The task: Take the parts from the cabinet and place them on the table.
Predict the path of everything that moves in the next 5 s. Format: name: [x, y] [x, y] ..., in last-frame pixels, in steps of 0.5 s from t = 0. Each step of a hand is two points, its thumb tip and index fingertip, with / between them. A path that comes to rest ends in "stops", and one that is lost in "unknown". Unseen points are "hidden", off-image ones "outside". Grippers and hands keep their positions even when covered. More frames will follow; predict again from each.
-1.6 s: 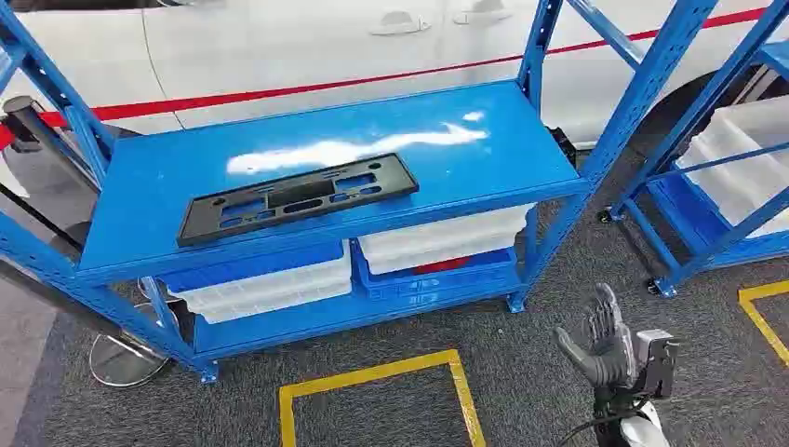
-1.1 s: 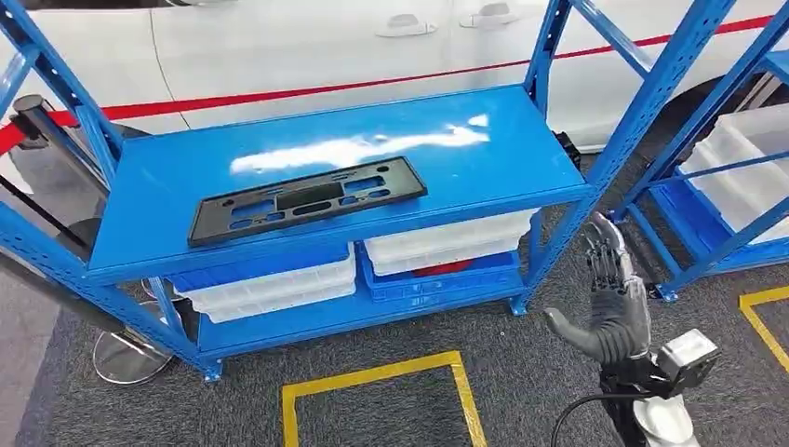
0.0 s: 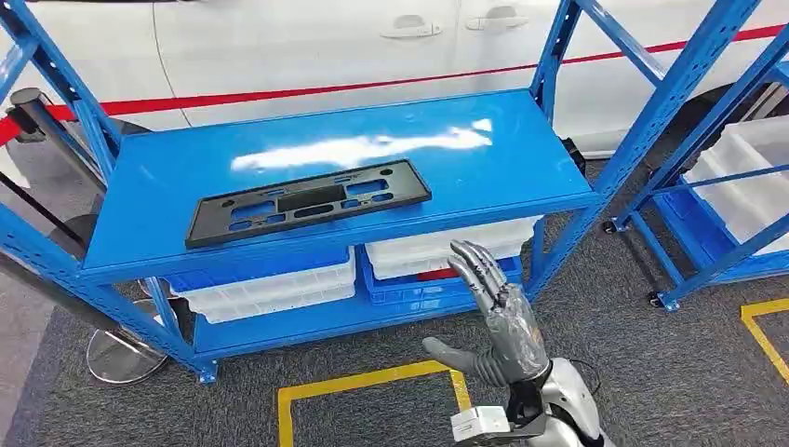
black license plate holder: [309, 201] [312, 201] [314, 200] [318, 208] [325, 227] [332, 246] [355, 248] [354, 248] [348, 250] [341, 252] [344, 242]
right robot hand: [427, 342]/[451, 259] [387, 356]/[383, 284] [347, 370]/[316, 309] [323, 368]/[276, 314] [323, 345]/[278, 290] [323, 321]/[280, 267] [364, 327]/[324, 273] [367, 326]/[332, 270] [345, 311]/[311, 251] [323, 295]/[291, 231] [330, 282]/[298, 219]

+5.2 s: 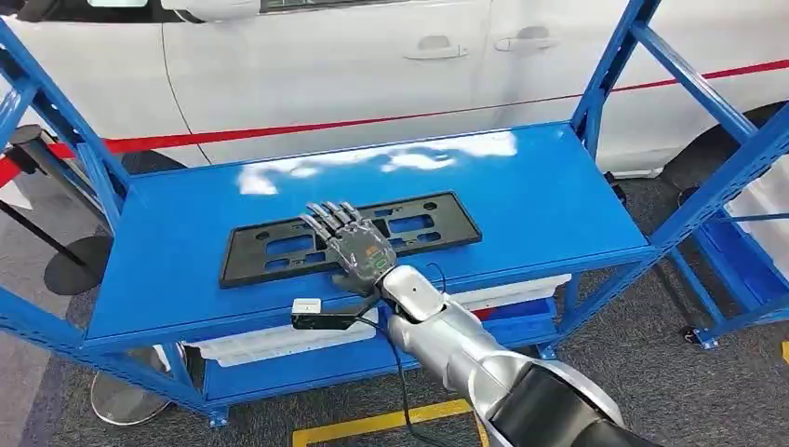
black license plate holder: [350, 237] [329, 242] [336, 248] [330, 277] [327, 282] [316, 267] [379, 186] [535, 126] [565, 151] [569, 154] [568, 159]
right robot hand: [334, 279]/[302, 216] [354, 294]/[327, 232] [362, 293]/[338, 230] [371, 299]/[345, 235] [373, 290]/[355, 247] [375, 272]/[367, 244] [399, 228]/[411, 206] [455, 186]/[486, 179] [475, 192]/[506, 187] [480, 197]/[513, 191] [476, 202]/[509, 196]

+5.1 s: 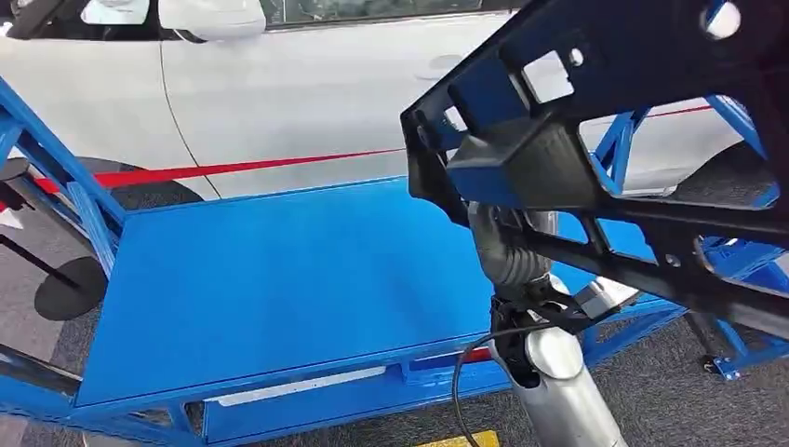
black license plate holder: [567, 161] [579, 237] [601, 293] [619, 321] [635, 328] [654, 328] [663, 327] [672, 324] [663, 319] [642, 310] [611, 304]
right robot hand: [475, 202]/[508, 198] [486, 252]/[519, 249] [519, 303]/[552, 302] [544, 335]/[576, 335] [565, 351]/[597, 352] [590, 356]/[621, 356] [602, 358]/[634, 359] [608, 353]/[640, 356] [602, 351]/[634, 352] [576, 345]/[609, 346] [544, 340]/[577, 340]

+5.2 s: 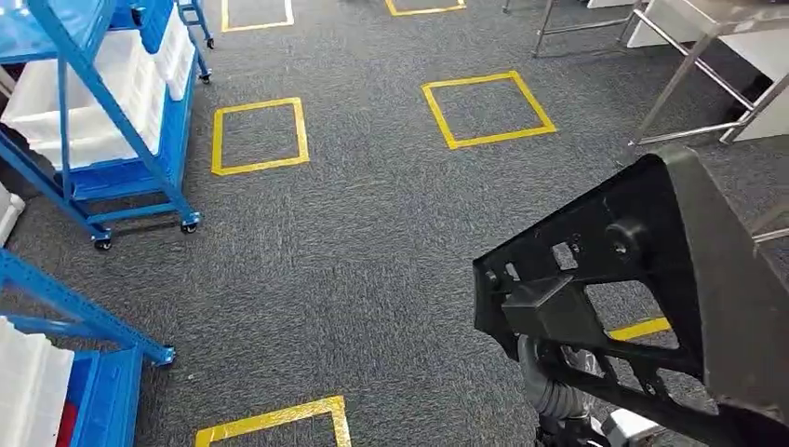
black license plate holder: [594, 303] [549, 296] [524, 296] [575, 289] [610, 309] [633, 310] [621, 314] [609, 318] [609, 317] [618, 307] [606, 296]
right robot hand: [526, 338]/[560, 338] [475, 335]/[508, 331] [461, 333]/[494, 328] [504, 328]/[538, 324] [540, 342]/[573, 338] [565, 348]/[598, 344] [565, 356]/[597, 349] [565, 363]/[597, 353] [564, 360]/[597, 349] [564, 341]/[598, 337] [558, 333]/[592, 328]

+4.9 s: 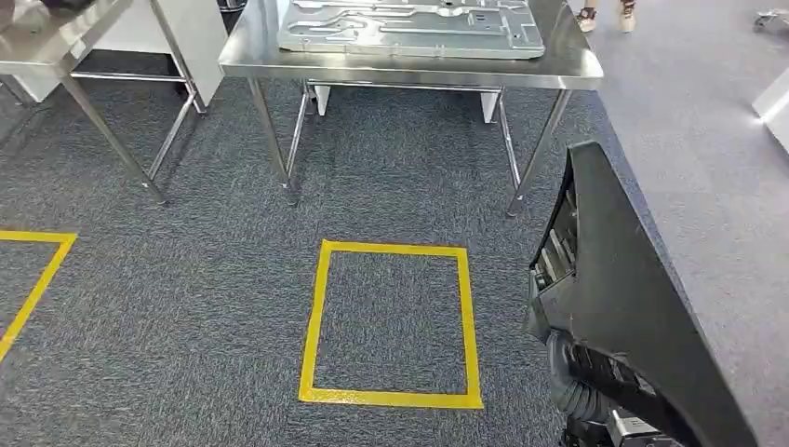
black license plate holder: [608, 303] [600, 269] [592, 236] [551, 200] [496, 169] [477, 160] [459, 151] [445, 134] [430, 98] [435, 79] [447, 84]
right robot hand: [556, 336]/[590, 332] [564, 321]/[599, 313] [571, 306]/[608, 294] [559, 287]/[584, 261] [536, 266]/[544, 223] [521, 251]/[528, 211] [506, 237]/[512, 198] [496, 218]/[502, 180] [492, 188]/[493, 151] [494, 168]/[496, 129] [504, 173]/[507, 133]

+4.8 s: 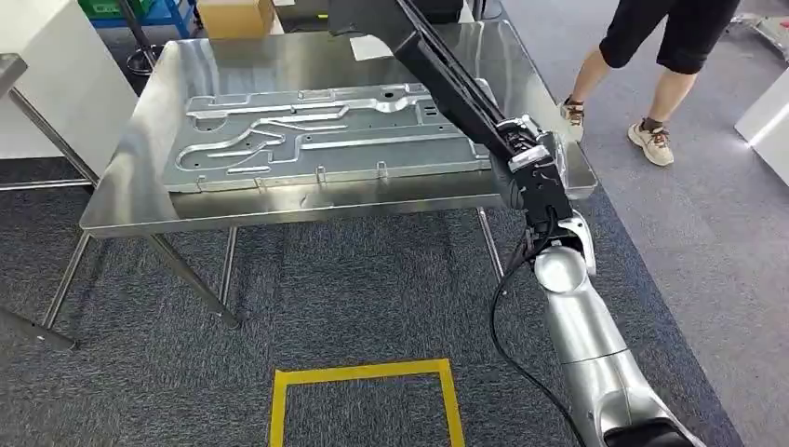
black license plate holder: [441, 74] [456, 98] [466, 114] [465, 120] [449, 116] [434, 143] [413, 185] [408, 194] stops
right robot hand: [497, 164]/[499, 125] [515, 187]/[519, 147] [525, 201]/[529, 161] [526, 200]/[529, 163] [520, 177]/[515, 138] [484, 174]/[480, 141] [454, 201]/[445, 170] [433, 191]/[428, 142] [413, 171]/[417, 99] [475, 228]/[467, 140] [556, 304]/[534, 203]

